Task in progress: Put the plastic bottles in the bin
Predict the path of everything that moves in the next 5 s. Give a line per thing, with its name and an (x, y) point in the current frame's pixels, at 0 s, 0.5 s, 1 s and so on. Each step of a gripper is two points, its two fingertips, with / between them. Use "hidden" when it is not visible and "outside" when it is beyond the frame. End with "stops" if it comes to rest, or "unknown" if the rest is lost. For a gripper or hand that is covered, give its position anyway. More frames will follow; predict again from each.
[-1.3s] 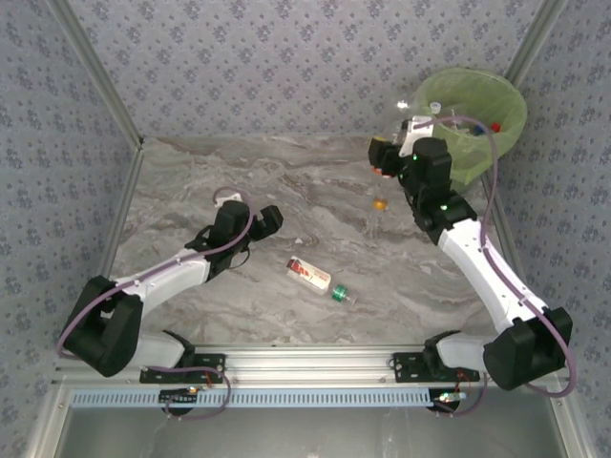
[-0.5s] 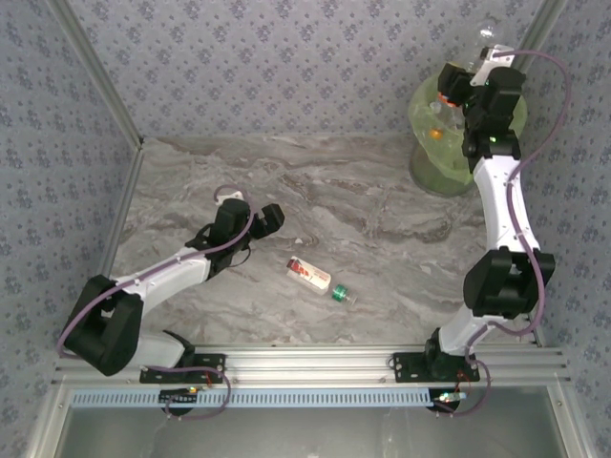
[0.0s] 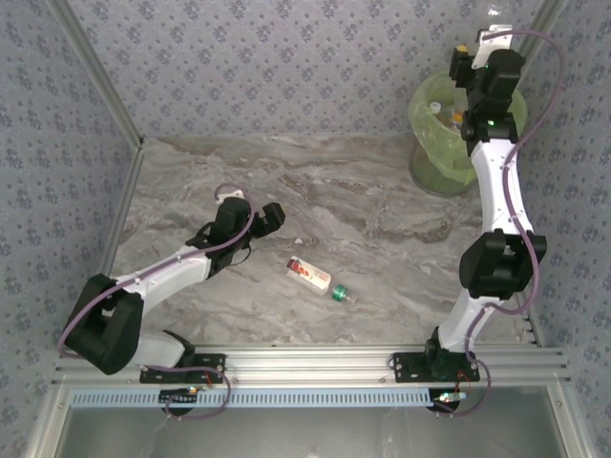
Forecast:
clear bottle with orange label and cap: (477, 59) (472, 71) (466, 83) (462, 93) (469, 93) (484, 104) (490, 111) stops
robot's left gripper: (251, 222)/(278, 210) (252, 224)/(278, 212) (252, 224)/(279, 212) (253, 226)/(280, 214) (253, 226)/(280, 214) (253, 226)/(280, 214) (253, 225)/(279, 214) (250, 232)/(277, 220) (259, 260)/(288, 249) (241, 266)/(270, 250) (229, 271)/(256, 253)
robot's right gripper: (465, 48)/(495, 49) (455, 62)/(483, 55) (453, 77)/(479, 68) (446, 83)/(471, 71) (452, 85)/(477, 75) (462, 93)/(492, 83) (463, 94)/(504, 86) (436, 105)/(480, 100) (357, 191)/(387, 174) (308, 270)/(327, 244) (292, 286)/(309, 260)

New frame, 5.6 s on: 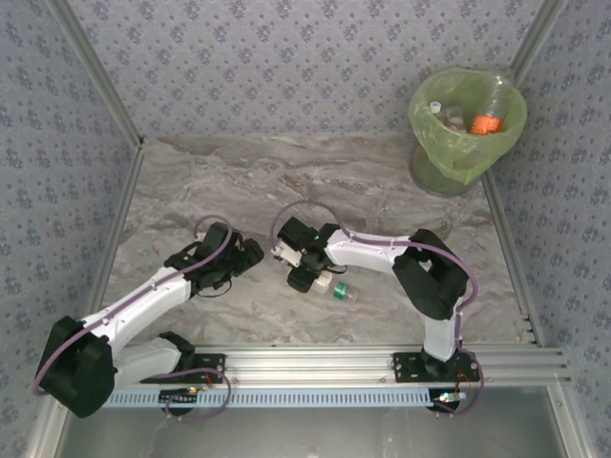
white-labelled bottle with green neck band: (320, 280) (327, 263) (347, 247) (370, 223) (400, 180) (423, 139) (440, 109) (456, 79) (471, 82) (471, 99) (467, 114)
robot's left gripper: (229, 272)/(256, 253) (233, 270)/(259, 250) (241, 266)/(266, 248) (247, 255)/(272, 238) (252, 248)/(277, 231) (258, 242)/(282, 226) (258, 243)/(281, 227) stops
robot's right gripper: (299, 283)/(310, 265) (308, 262)/(320, 249) (328, 236)/(344, 228) (352, 211)/(369, 208) (392, 172)/(410, 175) (420, 98)/(440, 101) (456, 57)/(477, 61) (460, 50)/(481, 54) (465, 61)/(485, 64) (453, 82)/(485, 87) (458, 71)/(498, 78)

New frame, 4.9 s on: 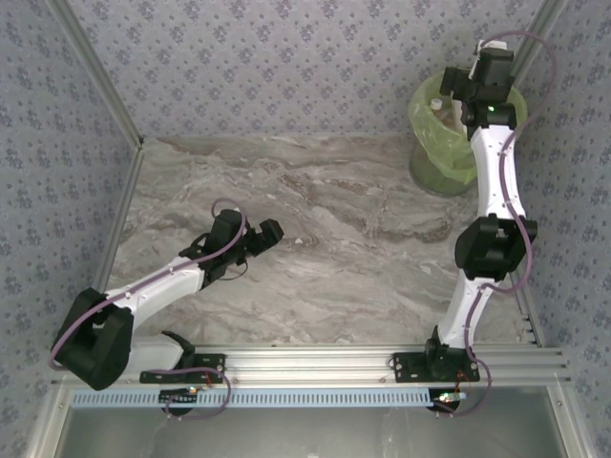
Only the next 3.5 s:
robot's left gripper: (254, 246)/(278, 230) (252, 245)/(276, 230) (213, 234)/(242, 220) (147, 238)/(180, 220) (160, 235)/(191, 224) (167, 226)/(199, 220) stops
robot's right gripper: (456, 75)/(494, 81) (454, 79)/(494, 86) (438, 117)/(478, 121) (418, 186)/(453, 191) (412, 219)/(444, 225) (411, 220)/(443, 224) (405, 224)/(437, 225) (405, 218)/(437, 219)

